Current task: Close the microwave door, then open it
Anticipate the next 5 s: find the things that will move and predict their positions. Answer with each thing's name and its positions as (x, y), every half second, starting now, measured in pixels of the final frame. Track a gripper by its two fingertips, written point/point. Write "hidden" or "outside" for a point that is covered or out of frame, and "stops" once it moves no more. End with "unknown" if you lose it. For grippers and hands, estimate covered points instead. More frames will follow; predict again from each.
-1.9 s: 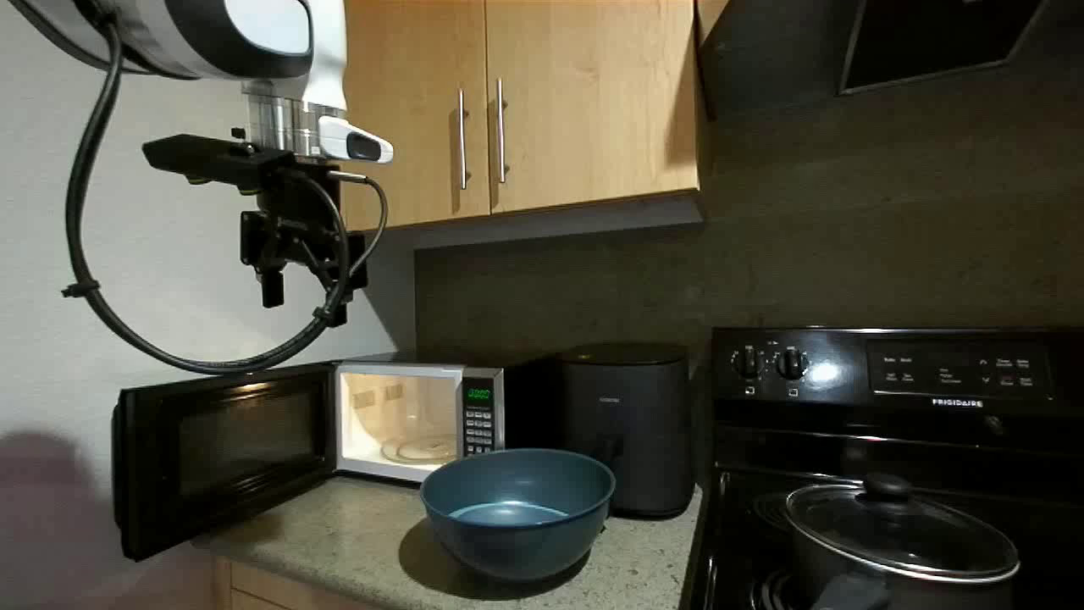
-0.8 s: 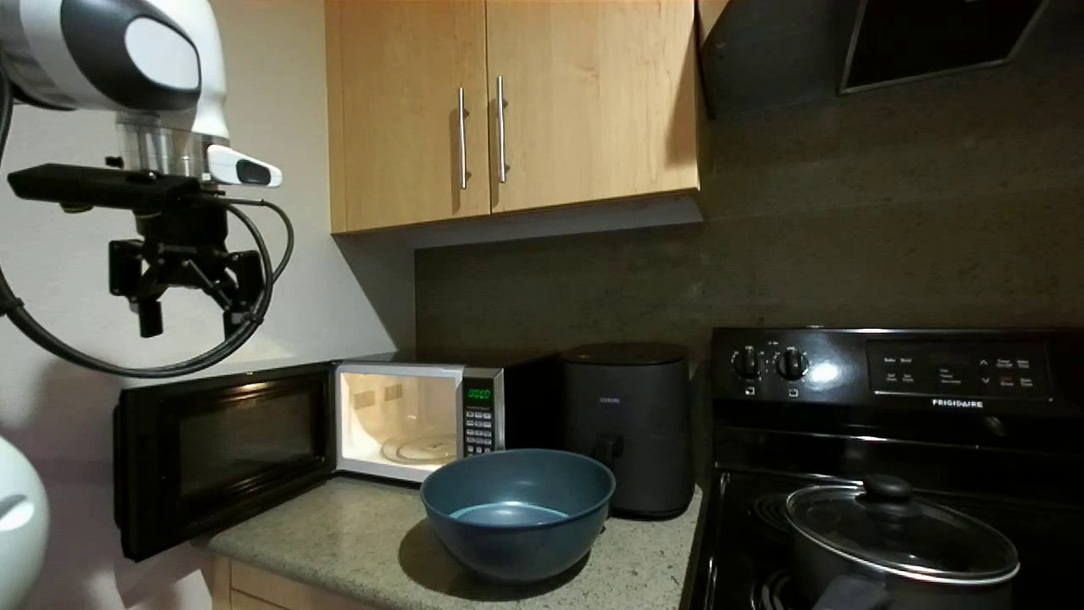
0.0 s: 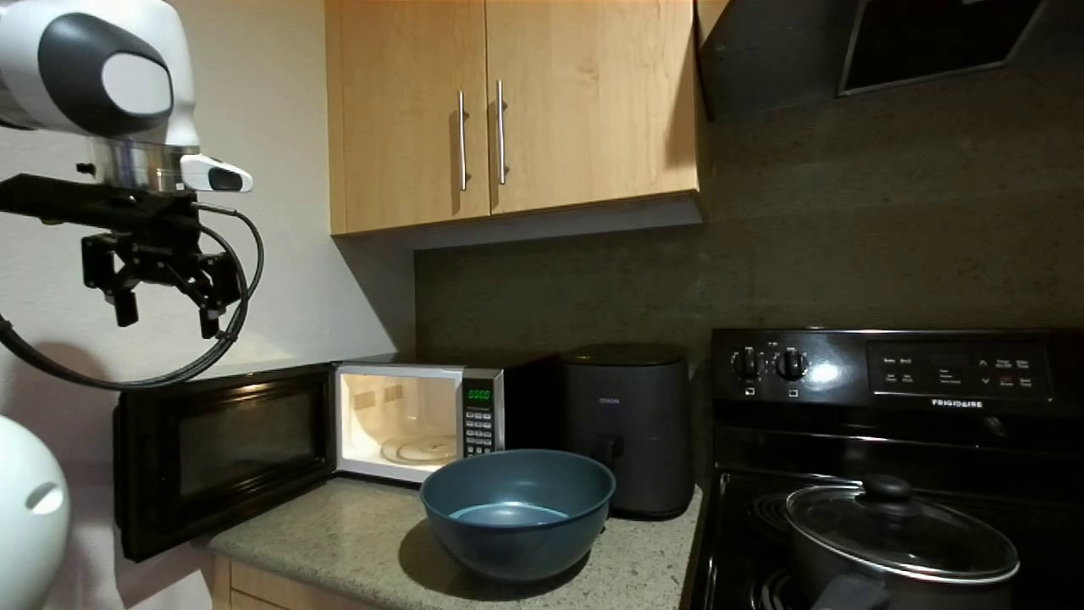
gripper: (208, 335)/(132, 325) (189, 347)/(122, 331) (185, 371)/(120, 355) (226, 390)/(170, 376) (232, 396)/(177, 383) (206, 386)/(153, 367) (208, 388)/(157, 367) (198, 386)/(146, 364) (194, 395)/(145, 372) (194, 410)/(146, 387) (269, 383)/(226, 366)

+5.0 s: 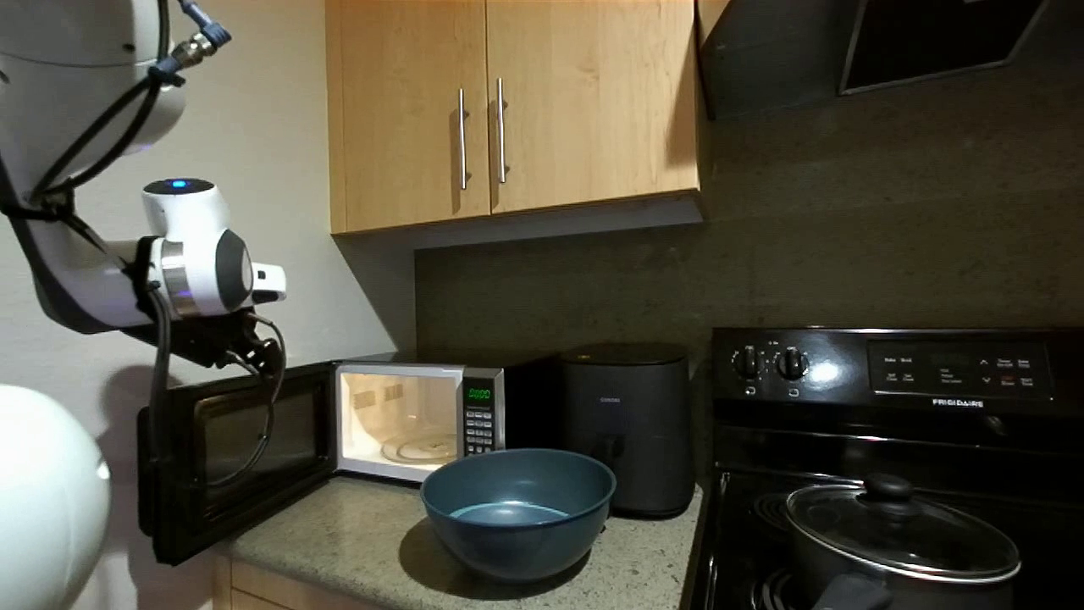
black microwave door: (246, 456) (254, 457) (253, 457) (251, 457) (250, 457) (271, 457) (334, 452) (375, 434) (384, 430) stops
gripper: (269, 383)/(226, 366) (294, 352)/(257, 338) (286, 360)/(249, 346) (248, 359)/(206, 338) (176, 390)/(132, 365) (226, 385)/(182, 365) (322, 357)/(282, 347) (317, 362)/(276, 352) (351, 374)/(314, 367) (401, 372)/(366, 366) (416, 374)/(383, 367)

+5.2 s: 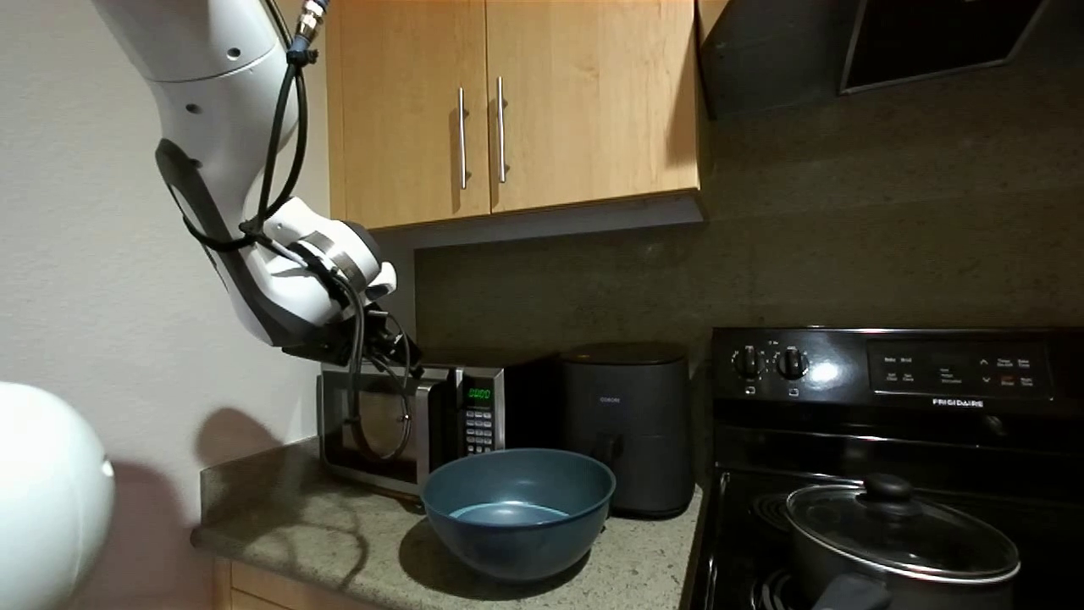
gripper: (419, 375)/(386, 369) (425, 378)/(393, 371) (428, 362)/(395, 354) (415, 369)/(382, 361) (376, 344)/(339, 336) (351, 398)/(314, 387) (370, 401)/(335, 393) (400, 408)/(364, 403) (412, 397)/(376, 394) (419, 380)/(384, 378) (425, 382)/(392, 381)

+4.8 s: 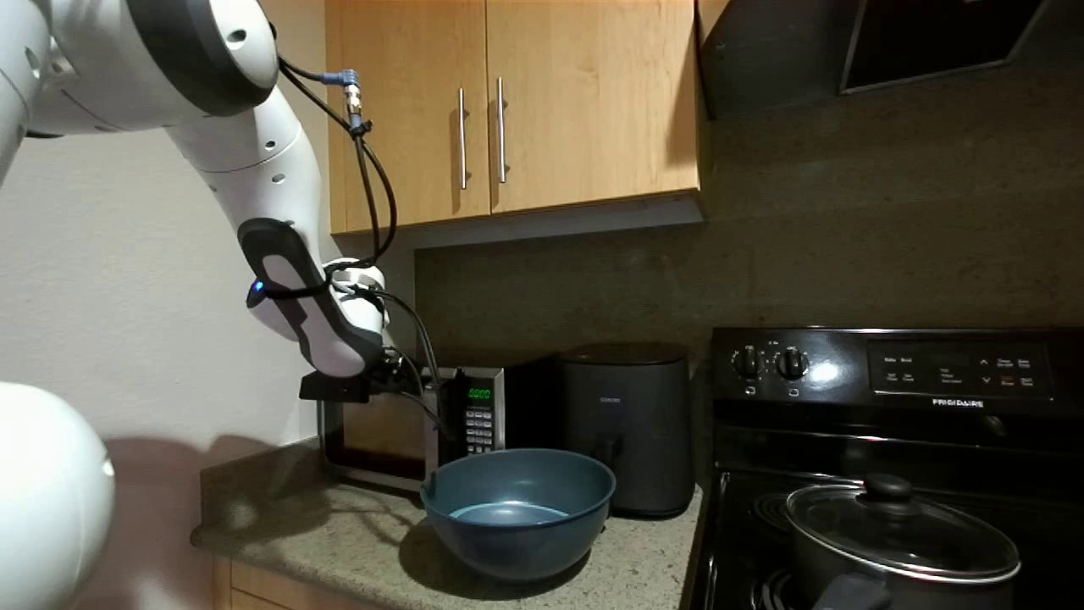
gripper: (422, 382)/(388, 380) (427, 380)/(396, 380) (433, 379)/(407, 378) (438, 381)/(416, 377) (432, 383)/(410, 379) (422, 382)/(399, 385) (421, 375)/(399, 383) (427, 394)/(405, 400) (435, 420)/(412, 418) (442, 418)/(416, 412) (451, 410)/(429, 403)

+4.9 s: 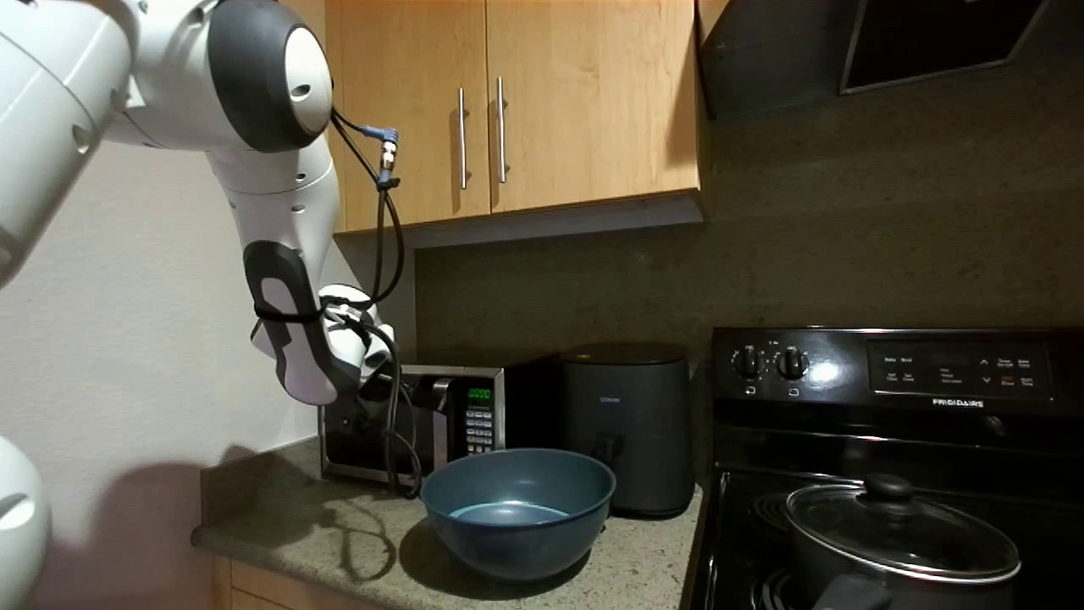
black microwave door: (391, 425) (391, 425) (390, 426) (388, 427) (378, 432) stops
gripper: (450, 411)/(428, 404) (451, 410)/(433, 404) (448, 418)/(440, 416) (447, 419)/(438, 417) (419, 427)/(411, 424) (377, 436)/(370, 433) (389, 435)/(379, 429) (391, 428)/(376, 416) (398, 392)/(388, 372) (416, 349)/(408, 324) (450, 304)/(444, 279)

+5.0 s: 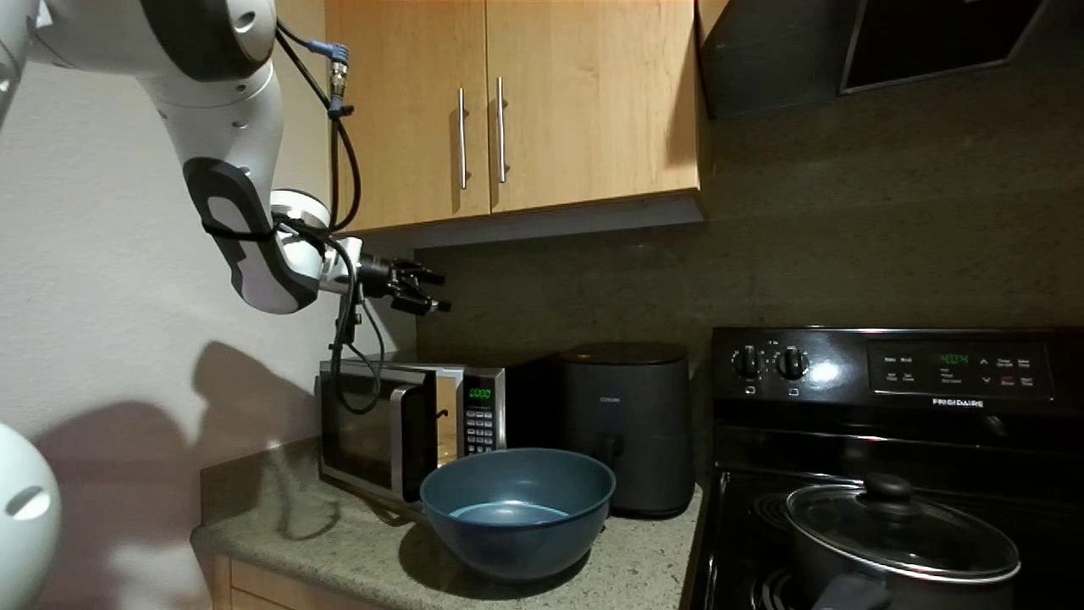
black microwave door: (374, 434) (374, 434) (374, 434) (374, 434) (374, 434) (374, 434) (366, 440) (346, 449) (307, 455) (261, 457) (234, 455)
gripper: (450, 304)/(444, 279) (482, 323)/(477, 299) (500, 256)/(498, 229) (540, 253)/(540, 225) (546, 292)/(550, 264) (536, 334)/(539, 309) (514, 352)/(513, 333) (475, 361)/(470, 345) (440, 374)/(432, 358) (401, 398)/(390, 380) (387, 405)/(375, 387)

